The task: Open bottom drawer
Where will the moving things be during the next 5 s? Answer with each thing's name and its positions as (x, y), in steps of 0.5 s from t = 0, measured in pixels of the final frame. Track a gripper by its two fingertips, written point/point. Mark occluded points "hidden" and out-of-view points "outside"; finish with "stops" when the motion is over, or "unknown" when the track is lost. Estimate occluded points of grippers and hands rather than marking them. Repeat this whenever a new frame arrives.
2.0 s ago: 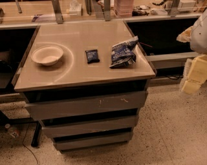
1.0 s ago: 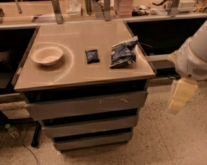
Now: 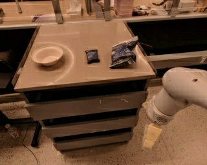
robot gripper with yellow fingers: (143, 105)/(146, 150) (136, 121)/(137, 161) (131, 129)/(132, 164) (128, 133)/(129, 164) (125, 133)/(124, 164) (122, 134)/(120, 164) (122, 135)/(119, 164) (119, 135)/(115, 163) (117, 133)/(111, 160) (117, 132)/(110, 158) (117, 131)/(109, 157)

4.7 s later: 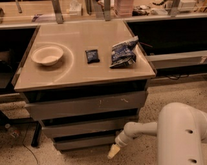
gray wooden drawer: (93, 140) (93, 140) (93, 140) (93, 140) (93, 140) (93, 141) (93, 142) (93, 144) (93, 144) stops
robot gripper with yellow fingers: (116, 132)/(109, 158) (117, 131)/(109, 156) (117, 131)/(109, 155) (117, 131)/(109, 155) (117, 130)/(109, 153) (116, 133)/(110, 150) (114, 136)/(111, 147) (113, 140)/(112, 147) (113, 142)/(112, 149) (113, 142)/(112, 149) (113, 144)/(112, 150)

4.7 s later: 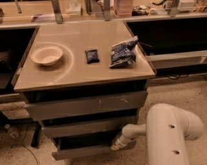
gray wooden drawer: (93, 145) (94, 146) (94, 147) (94, 148) (95, 150) (95, 151) (95, 151) (95, 152) (96, 153) (96, 155) (96, 156)
robot gripper with yellow fingers: (113, 142)/(112, 149) (113, 145)/(112, 151) (113, 147)/(113, 153) (114, 149)/(113, 154) (114, 152)/(114, 156) (114, 153)/(114, 157) (114, 153)/(114, 158) (115, 156)/(114, 160) (116, 158)/(115, 162) (116, 160)/(116, 164) (117, 161)/(117, 164)

